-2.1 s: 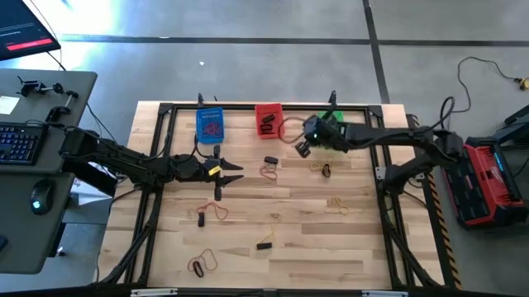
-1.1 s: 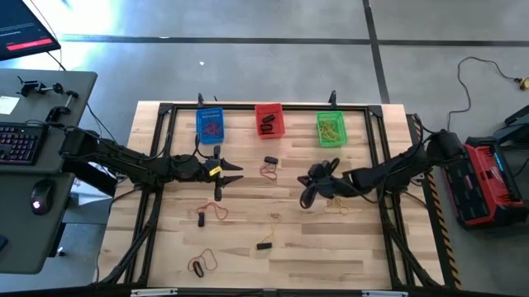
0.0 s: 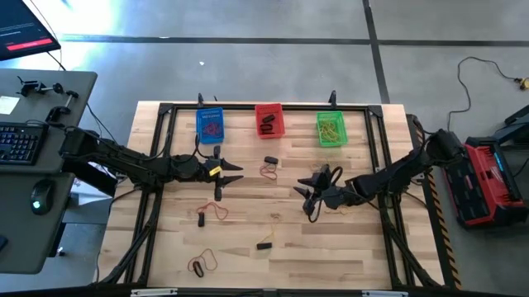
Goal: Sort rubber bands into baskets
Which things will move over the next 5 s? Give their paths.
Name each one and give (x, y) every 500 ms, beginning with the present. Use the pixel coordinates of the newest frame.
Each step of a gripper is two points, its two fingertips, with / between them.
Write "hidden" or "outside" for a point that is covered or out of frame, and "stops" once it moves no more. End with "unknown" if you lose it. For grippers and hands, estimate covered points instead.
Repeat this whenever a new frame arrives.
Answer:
robot's left gripper: (243, 170)/(244, 176) (243, 170)/(244, 176) (243, 171)/(243, 177) (241, 176)/(241, 182) (241, 176)/(241, 182) (241, 176)/(241, 182) (238, 192)/(236, 198) (238, 195)/(235, 201) (237, 195)/(235, 201) (240, 181)/(239, 187) (240, 174)/(240, 180)
robot's right gripper: (294, 188)/(297, 182) (284, 204)/(286, 196) (271, 240)/(272, 232) (267, 257)/(270, 244) (267, 248)/(268, 237) (266, 250)/(267, 243) (268, 249)/(268, 244) (269, 245)/(269, 245) (272, 198)/(272, 198) (265, 145)/(265, 145) (270, 124)/(270, 124)

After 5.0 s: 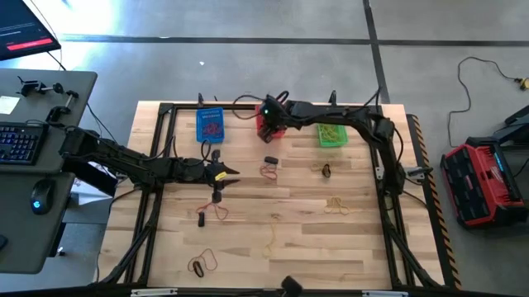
robot's left gripper: (240, 174)/(240, 180) (240, 174)/(240, 180) (241, 175)/(241, 181) (241, 177)/(241, 183) (240, 180)/(240, 184) (232, 192)/(231, 194) (214, 209)/(214, 210) (212, 205)/(211, 211) (212, 201)/(212, 207) (213, 206)/(213, 207) (218, 180)/(218, 180)
robot's right gripper: (270, 124)/(270, 124) (274, 125)/(274, 125) (269, 122)/(271, 121) (259, 125)/(260, 124) (260, 130)/(260, 130) (272, 158)/(272, 158) (277, 177)/(277, 177) stops

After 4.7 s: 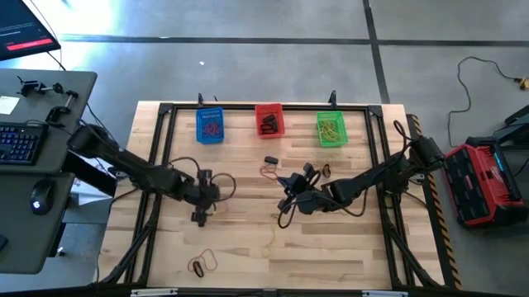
robot's left gripper: (216, 199)/(216, 199) (217, 163)/(217, 163) (211, 126)/(211, 126) (211, 123)/(211, 123) (211, 126)/(211, 126) (214, 122)/(216, 125) (221, 131)/(223, 133) (234, 158)/(234, 161) (236, 169)/(236, 173) (237, 172)/(237, 174) (246, 174)/(246, 175)
robot's right gripper: (277, 179)/(277, 179) (277, 179)/(277, 179) (277, 179)/(277, 179) (278, 179)/(278, 179) (278, 179)/(278, 179) (277, 179)/(277, 179) (278, 180)/(278, 180) (281, 200)/(281, 199) (298, 211)/(301, 204) (312, 211)/(316, 204) (336, 205)/(340, 199)

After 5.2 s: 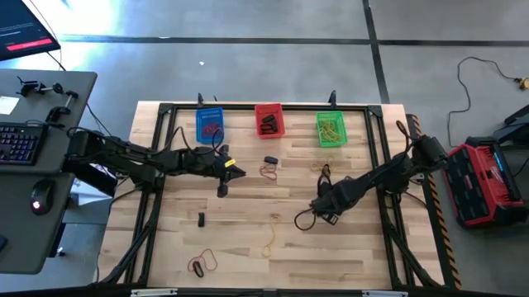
yellow rubber band: hidden hidden (336, 207) (336, 207) (336, 205) hidden hidden hidden (330, 133) (331, 132) hidden
robot's left gripper: (246, 174)/(246, 175) (247, 169)/(247, 170) (248, 165)/(248, 166) (249, 162)/(249, 163) (254, 164)/(254, 165) (251, 157)/(252, 157) (252, 163)/(252, 164) stops
robot's right gripper: (336, 205)/(340, 199) (322, 203)/(322, 202) (311, 198)/(311, 198) (323, 201)/(327, 196) (322, 201)/(323, 198) (302, 191)/(302, 190) (308, 148)/(308, 148) (324, 120)/(324, 120) (327, 115)/(327, 115) (331, 114)/(331, 114) (334, 126)/(334, 126)

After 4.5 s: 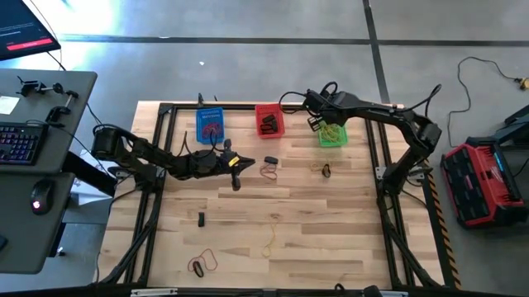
robot's left gripper: (255, 161)/(256, 162) (255, 161)/(256, 162) (255, 161)/(256, 162) (256, 162)/(256, 163) (251, 165)/(251, 165) (239, 179)/(239, 179) (228, 199)/(228, 199) (215, 226)/(215, 226) (197, 247)/(197, 247) (208, 265)/(205, 269) (207, 273)/(204, 277)
robot's right gripper: (331, 114)/(331, 114) (334, 126)/(334, 126) (332, 131)/(332, 131) (330, 130)/(331, 129) (318, 121)/(321, 119) (288, 133)/(288, 133) (273, 169)/(273, 169) (271, 182)/(271, 182) (269, 183)/(269, 183) (271, 186)/(271, 186) (275, 191)/(275, 191)

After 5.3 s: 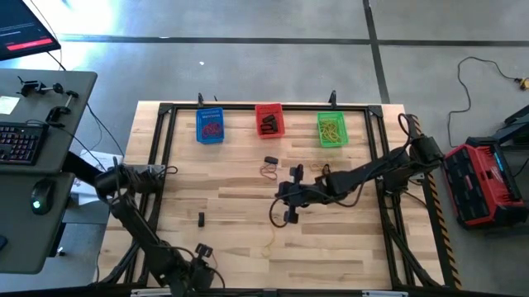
robot's left gripper: (208, 275)/(206, 279) (203, 272)/(201, 276) (203, 268)/(199, 277) (199, 274)/(199, 274) (205, 270)/(205, 270) (221, 260)/(221, 260) (247, 222)/(247, 222) (262, 184)/(262, 184) (263, 143)/(263, 143) (269, 128)/(269, 128) (266, 125)/(266, 125)
robot's right gripper: (276, 195)/(276, 195) (277, 202)/(277, 202) (277, 202)/(277, 202) (277, 202)/(277, 202) (278, 202)/(278, 202) (277, 202)/(277, 202) (277, 201)/(277, 201) (274, 197)/(274, 197) (272, 179)/(272, 179) (270, 177)/(270, 177) (270, 175)/(270, 175)

